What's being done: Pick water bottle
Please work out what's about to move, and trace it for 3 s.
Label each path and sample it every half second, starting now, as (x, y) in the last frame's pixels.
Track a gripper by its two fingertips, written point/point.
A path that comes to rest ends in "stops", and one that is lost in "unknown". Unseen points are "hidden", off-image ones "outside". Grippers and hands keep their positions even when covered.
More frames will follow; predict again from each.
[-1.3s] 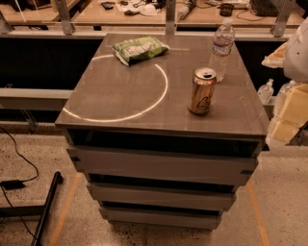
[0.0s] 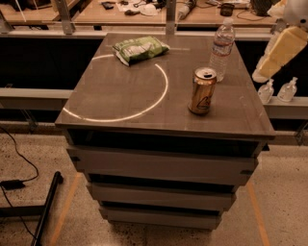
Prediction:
robot gripper: (258, 80)/(256, 75) (242, 62)/(242, 58) (226, 45)/(229, 41) (220, 47)/(223, 41) (215, 50)/(219, 43) (214, 49)/(219, 42) (219, 48)/(221, 42)

